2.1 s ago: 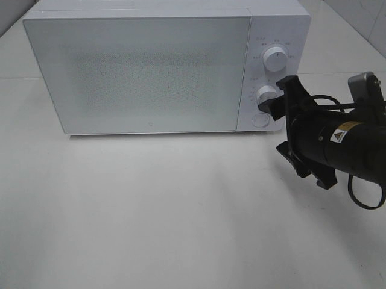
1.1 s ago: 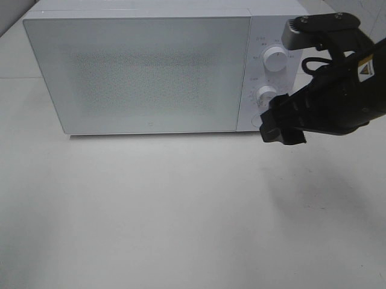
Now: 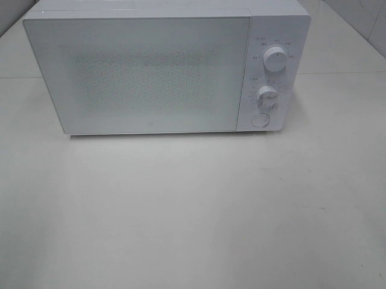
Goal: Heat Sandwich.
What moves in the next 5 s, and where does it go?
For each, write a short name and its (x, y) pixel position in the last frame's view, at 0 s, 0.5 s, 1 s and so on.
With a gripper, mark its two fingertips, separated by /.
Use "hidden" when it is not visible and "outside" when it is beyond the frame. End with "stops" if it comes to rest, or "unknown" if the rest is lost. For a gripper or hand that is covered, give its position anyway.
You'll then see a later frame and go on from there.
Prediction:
black robot gripper: outside outside outside outside outside outside outside outside outside (349, 97)/(357, 102) (310, 115)/(317, 118)

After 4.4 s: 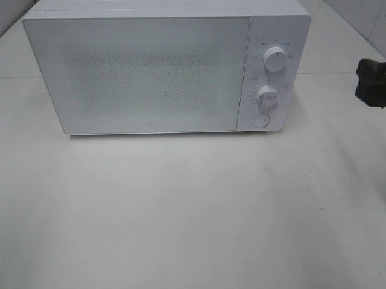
black robot gripper: (356, 94)/(365, 99) (318, 112)/(325, 115) (280, 129)/(285, 130) (275, 130)/(280, 129) (279, 125)/(282, 123) (283, 130)/(285, 128) (287, 135)/(288, 132) (277, 135)/(279, 132) (259, 131)/(261, 128) (256, 124)/(258, 120) (256, 121)/(257, 118)

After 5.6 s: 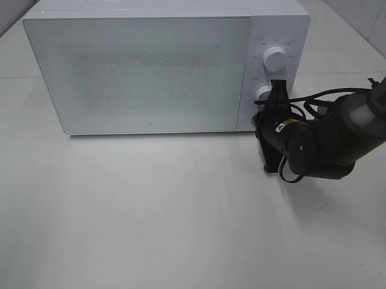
white microwave door: (144, 76) (131, 105) (113, 117) (95, 130) (88, 135) stops
black robot gripper: (256, 120)/(258, 117) (256, 121)/(258, 117) (256, 121)/(258, 117) (256, 121)/(258, 117) (258, 123)/(260, 119) (266, 138)/(268, 135) (268, 149)/(270, 147) (266, 160)/(271, 161) (273, 160)/(279, 165) (275, 163)/(281, 167) (280, 171)/(284, 174)

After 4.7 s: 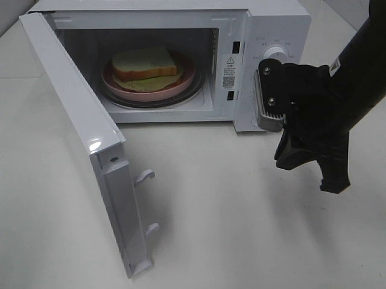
pink plate: (148, 77) (148, 77) (148, 77) (148, 77) (148, 77) (148, 77) (148, 77) (148, 77) (148, 77) (149, 77) (157, 76)
sandwich: (147, 69) (147, 69) (147, 69) (147, 69) (147, 69) (147, 69) (147, 69) (147, 69) (147, 69) (147, 69) (155, 67)
black robot gripper: (277, 165)/(282, 169) (282, 175)/(285, 178) (275, 170)/(279, 173) (244, 157)/(248, 159) (214, 143)/(218, 145) (182, 128)/(187, 129) (167, 121)/(172, 123) (156, 112)/(159, 119) (156, 101)/(156, 117) (163, 95)/(162, 110) (167, 94)/(167, 102)

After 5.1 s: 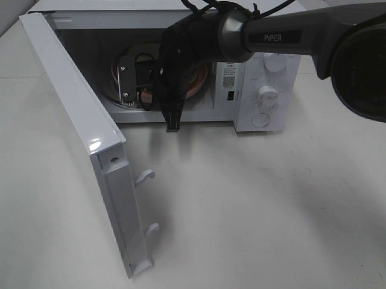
pink plate: (159, 75) (157, 77) (160, 85) (158, 82) (160, 90) (174, 99) (198, 109) (223, 123) (253, 138) (297, 129) (340, 120)
sandwich: (157, 66) (155, 69) (158, 79) (156, 73) (157, 82) (170, 92) (195, 101) (220, 113) (252, 128) (297, 119) (341, 111)
black robot gripper: (168, 95)/(168, 100) (168, 96)/(168, 102) (180, 101)/(180, 107) (187, 98)/(187, 103) (197, 106)/(197, 111) (218, 115)/(218, 121) (247, 125)/(246, 132) (279, 140)/(277, 147) (315, 156)/(313, 164) (359, 147)/(357, 155) (385, 144)/(384, 152)

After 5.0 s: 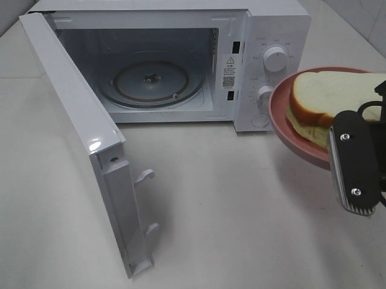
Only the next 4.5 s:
pink plate: (340, 120) hidden hidden hidden hidden hidden hidden hidden hidden (385, 196)
black robot gripper: (385, 144)/(384, 152) outside outside outside outside outside (383, 172)/(382, 178) (380, 175)/(378, 183) (378, 179)/(375, 188) (375, 183)/(371, 193)

